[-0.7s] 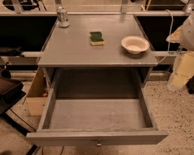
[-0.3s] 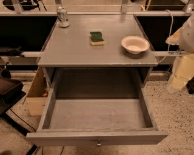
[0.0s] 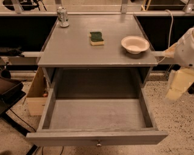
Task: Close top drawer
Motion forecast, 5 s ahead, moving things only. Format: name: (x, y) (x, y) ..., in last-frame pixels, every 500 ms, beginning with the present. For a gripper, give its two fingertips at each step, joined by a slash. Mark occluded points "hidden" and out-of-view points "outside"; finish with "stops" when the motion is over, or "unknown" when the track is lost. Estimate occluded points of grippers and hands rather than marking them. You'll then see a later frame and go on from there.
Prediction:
gray wooden top drawer: (98, 107) (98, 107) (98, 107) (98, 107) (98, 107) (98, 107) (98, 106) (98, 103) (98, 100) (98, 96) (98, 93)
robot gripper with yellow fingers: (162, 54)/(167, 100) (158, 89)/(159, 118) (152, 124)/(152, 138) (146, 148)/(147, 151) outside (130, 154)/(131, 154) (127, 152)/(128, 153) (123, 147)/(124, 150) (122, 141)/(122, 143) (121, 133)/(122, 135) (121, 125)/(121, 127)

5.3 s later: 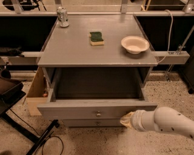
gray wooden top drawer: (98, 90) (98, 88) (98, 86) (98, 85) (98, 84) (98, 82) (98, 81) (98, 80) (98, 80) (98, 79) (98, 77)
robot gripper with yellow fingers: (120, 120)/(120, 122) (120, 116)/(121, 118) (121, 112)/(121, 114) (121, 108)/(121, 110) (120, 103)/(120, 106) (120, 99)/(120, 102) (119, 96)/(119, 98) (118, 95)/(117, 97) (119, 94)/(117, 99) (119, 92)/(116, 106) (119, 91)/(116, 105)

